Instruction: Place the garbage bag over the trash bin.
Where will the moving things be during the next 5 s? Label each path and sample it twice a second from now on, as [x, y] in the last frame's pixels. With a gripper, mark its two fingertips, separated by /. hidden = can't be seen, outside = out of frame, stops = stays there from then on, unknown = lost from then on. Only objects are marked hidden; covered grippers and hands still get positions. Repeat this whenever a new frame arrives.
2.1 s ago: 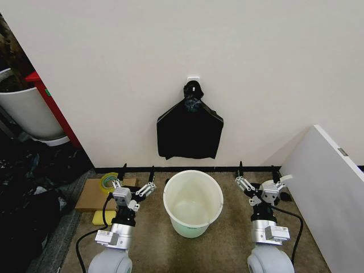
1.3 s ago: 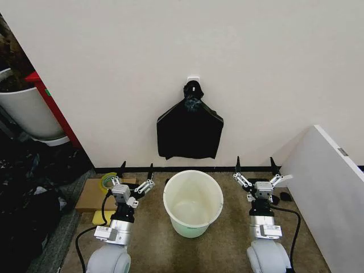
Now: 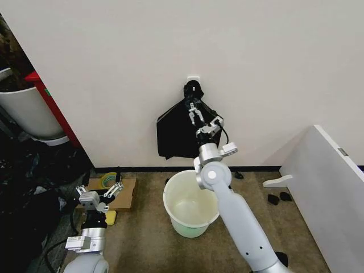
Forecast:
black garbage bag: [190, 129] [190, 129] [190, 129] [191, 131] [192, 133] [193, 136] [193, 138] [192, 139] [191, 136] stops
robot's left gripper: [90, 170]/[118, 169] [86, 172]/[114, 169] [87, 169]/[115, 167] [87, 164]/[116, 162] [93, 162]/[121, 161] [91, 163]/[119, 162] [91, 164]/[120, 164] [97, 165]/[125, 165] [100, 165]/[128, 164] [101, 167]/[128, 167] [102, 168]/[128, 167]
robot's right gripper: [199, 111]/[191, 99] [193, 105]/[187, 97] [193, 102]/[191, 101] [192, 133]/[192, 133] [194, 184]/[194, 184] [187, 204]/[187, 204] [196, 180]/[192, 184] [216, 184]/[200, 191] [232, 167]/[209, 174] [209, 155]/[197, 161] [210, 146]/[197, 155]

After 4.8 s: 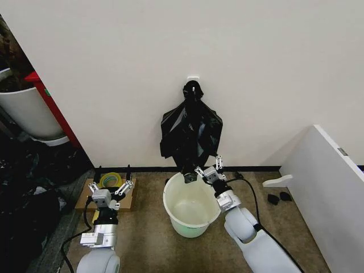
black garbage bag: [191, 136] [192, 136] [192, 136] [192, 136] [192, 137] [192, 136] [189, 134] [185, 139] [186, 157] [194, 159] [197, 159]
robot's left gripper: [102, 168]/[128, 167] [101, 169]/[127, 167] [111, 153]/[137, 156] [141, 132]/[158, 152] [160, 138]/[170, 160] [162, 134]/[169, 148] [154, 131]/[156, 134] [141, 134]/[141, 134] [143, 152]/[143, 152] [156, 153]/[156, 153] [159, 145]/[159, 144]
robot's right gripper: [208, 148]/[194, 156] [209, 147]/[201, 151] [207, 144]/[207, 144] [200, 143]/[199, 143] [197, 143]/[197, 143] [197, 144]/[197, 144] [198, 145]/[198, 145] [210, 165]/[210, 165] [215, 176]/[215, 176] [220, 170]/[220, 170] [213, 163]/[213, 163]

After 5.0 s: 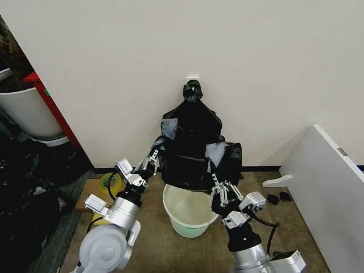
black garbage bag: [197, 159] [193, 172] [193, 182] [191, 193] [189, 201] [188, 206] [191, 209] [189, 210] [188, 211] [189, 211] [192, 211]
robot's left gripper: [159, 145]/[159, 144] [159, 161]/[159, 161] [162, 173]/[162, 173] [163, 190]/[163, 190] [148, 199]/[148, 199] [144, 209]/[144, 209] [149, 218]/[149, 218] [147, 220]/[148, 220] [143, 222]/[150, 221] [129, 219]/[150, 220] [135, 209]/[160, 214]
robot's right gripper: [213, 163]/[213, 163] [208, 172]/[208, 172] [210, 176]/[210, 176] [219, 196]/[219, 196] [226, 223]/[226, 223] [226, 226]/[226, 226] [234, 221]/[234, 221] [229, 220]/[229, 220] [222, 230]/[219, 236] [239, 218]/[229, 236] [239, 210]/[225, 233]

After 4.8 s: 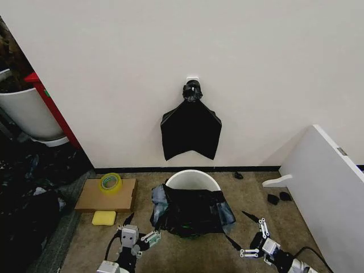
robot's left gripper: [134, 214]/[159, 218] [149, 209]/[171, 217] [159, 210]/[176, 226] [161, 210]/[178, 227] [159, 206]/[177, 222] [154, 202]/[172, 219] [154, 198]/[171, 218] [147, 191]/[167, 210] [134, 177]/[157, 191] [129, 173]/[152, 184] [126, 172]/[149, 181]
robot's right gripper: [241, 213]/[228, 235] [228, 204]/[211, 226] [211, 196]/[193, 218] [186, 200]/[166, 216] [184, 193]/[165, 210] [186, 185]/[168, 200] [203, 173]/[182, 185] [210, 153]/[195, 164] [206, 156]/[196, 171] [206, 167]/[200, 177] [203, 174]/[202, 176]

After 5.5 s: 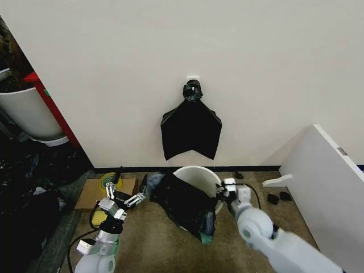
white plastic trash bin: [195, 198] [199, 201] [202, 203] [201, 203] [200, 204] [200, 204] [199, 205] [200, 204] [200, 204] [199, 205] [195, 211]
robot's left gripper: [123, 169]/[145, 177] [126, 169]/[149, 178] [120, 169]/[144, 177] [125, 169]/[147, 176] [115, 170]/[138, 171] [129, 170]/[152, 174] [140, 177]/[161, 180] [149, 184]/[168, 186] [171, 199]/[190, 202] [168, 200]/[184, 202] [170, 203]/[175, 204]
robot's right gripper: [215, 182]/[214, 182] [234, 195]/[234, 195] [227, 202]/[224, 200] [216, 183]/[200, 184] [205, 188]/[184, 196] [200, 191]/[190, 194] [202, 190]/[202, 190] [203, 195]/[203, 195] [201, 195]/[201, 195] [202, 196]/[202, 196] [208, 193]/[208, 193]

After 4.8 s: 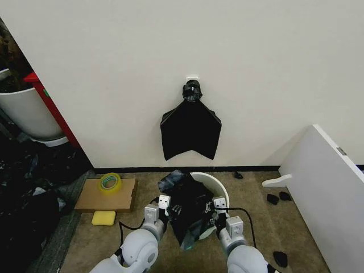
black garbage bag: [187, 206] [189, 202] [194, 184] [193, 177] [192, 172] [191, 168] [190, 168] [188, 164] [186, 164] [191, 162] [194, 161]
white plastic trash bin: [198, 206] [191, 215] [189, 210] [191, 192] [189, 178] [187, 163] [186, 160] [184, 160] [181, 157] [187, 156] [191, 155]
robot's left gripper: [172, 200]/[181, 202] [166, 202]/[166, 202] [164, 190]/[164, 190] [169, 170]/[169, 170] [159, 155]/[159, 154] [157, 152]/[157, 152] [159, 153]/[159, 153] [157, 154]/[157, 154] [155, 151]/[155, 151] [161, 153]/[161, 153] [164, 151]/[164, 151]
robot's right gripper: [205, 195]/[205, 195] [214, 183]/[214, 183] [229, 176]/[229, 176] [217, 192]/[217, 192] [209, 203]/[209, 203] [197, 209]/[196, 210] [213, 214]/[205, 229] [214, 200]/[197, 227] [240, 189]/[226, 208] [211, 192]/[196, 214] [203, 196]/[198, 204]

